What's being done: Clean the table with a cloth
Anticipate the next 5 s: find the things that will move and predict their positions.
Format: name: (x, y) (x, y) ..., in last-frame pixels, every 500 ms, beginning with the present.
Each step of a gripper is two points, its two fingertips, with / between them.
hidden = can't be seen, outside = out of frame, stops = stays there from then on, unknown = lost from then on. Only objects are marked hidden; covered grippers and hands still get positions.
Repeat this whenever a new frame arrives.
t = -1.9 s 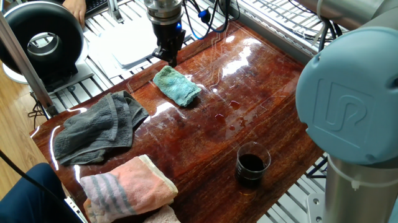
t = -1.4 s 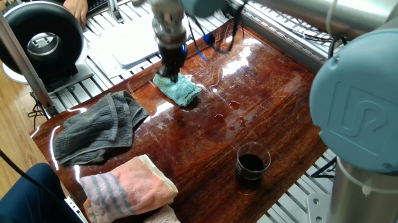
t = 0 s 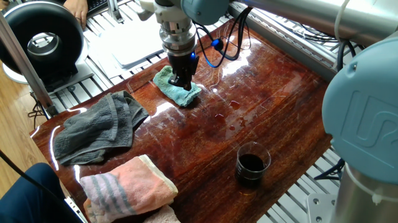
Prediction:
gripper: (188, 89)/(188, 89) (189, 89)/(189, 89) (190, 89)/(190, 89) (190, 89)/(190, 89) (190, 89)/(190, 89) (190, 89)/(190, 89) (191, 89)/(192, 88) (189, 90)/(195, 81) (191, 85)/(191, 85) stops

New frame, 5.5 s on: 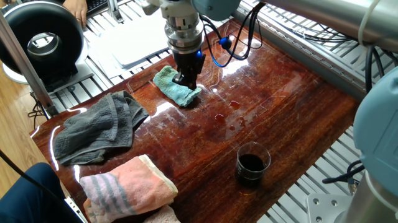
gripper: (190, 92)/(196, 85) (194, 87)/(194, 87) (194, 86)/(194, 86) (194, 77)/(194, 77) (186, 67)/(186, 66) (172, 68)/(183, 58) (166, 68)/(175, 60) (167, 67)/(171, 62) (170, 63)/(170, 63) (166, 65)/(181, 48) (162, 66)/(176, 51)

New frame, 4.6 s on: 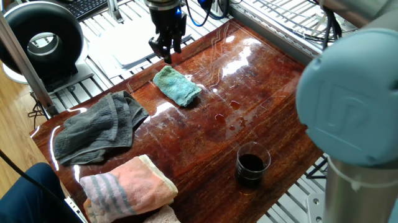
teal cloth: (177, 86) (177, 86) (177, 86) (177, 86) (177, 86) (177, 86) (176, 86) (177, 86) (178, 86) (184, 85) (210, 81)
gripper: (166, 64)/(181, 48) (163, 67)/(176, 52) (168, 76)/(179, 62) (174, 83)/(184, 69) (173, 88)/(184, 74) (170, 88)/(179, 76) (170, 88)/(179, 77) (173, 88)/(178, 82) (176, 86)/(177, 85) (185, 86)/(186, 85) (210, 80)/(210, 79)

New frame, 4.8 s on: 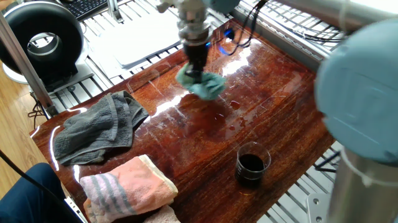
teal cloth: (201, 82) (223, 80) (234, 87) (235, 88) (234, 87) (234, 86) (234, 86) (243, 92) (248, 99) (247, 104) (246, 109)
gripper: (199, 82)/(199, 82) (225, 82)/(225, 81) (232, 88)/(232, 88) (233, 89)/(233, 89) (232, 87)/(232, 87) (231, 87)/(231, 87) (231, 86)/(231, 86) (242, 93)/(242, 93) (245, 101)/(245, 101) (243, 110)/(243, 110) (242, 114)/(242, 114)

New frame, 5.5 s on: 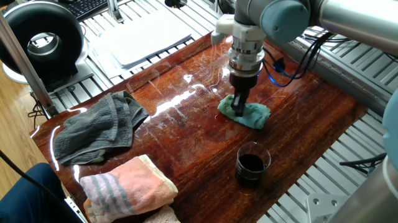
teal cloth: (244, 113) (237, 121) (234, 122) (234, 118) (234, 114) (238, 96) (243, 97) (248, 110) (247, 121) (245, 131) (241, 134)
gripper: (237, 119)/(237, 119) (231, 124)/(231, 124) (223, 129)/(223, 129) (219, 130)/(220, 130) (229, 114)/(229, 114) (235, 95)/(235, 95) (239, 94)/(239, 94) (245, 109)/(245, 109) (243, 123)/(243, 123) (241, 130)/(241, 130) (236, 135)/(236, 135)

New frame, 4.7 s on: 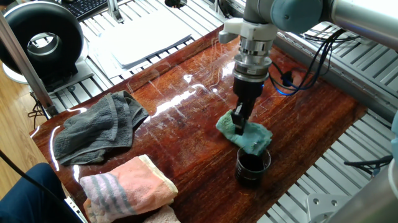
teal cloth: (244, 133) (239, 135) (241, 131) (247, 119) (243, 108) (233, 111) (218, 120) (204, 128) (213, 112) (225, 91) (232, 80)
gripper: (239, 132)/(239, 132) (234, 136)/(234, 136) (236, 131)/(236, 131) (243, 122)/(244, 121) (243, 111)/(243, 110) (230, 106)/(230, 106) (211, 119)/(211, 119) (199, 127)/(199, 127) (208, 114)/(208, 114) (221, 93)/(221, 93) (230, 78)/(230, 78)

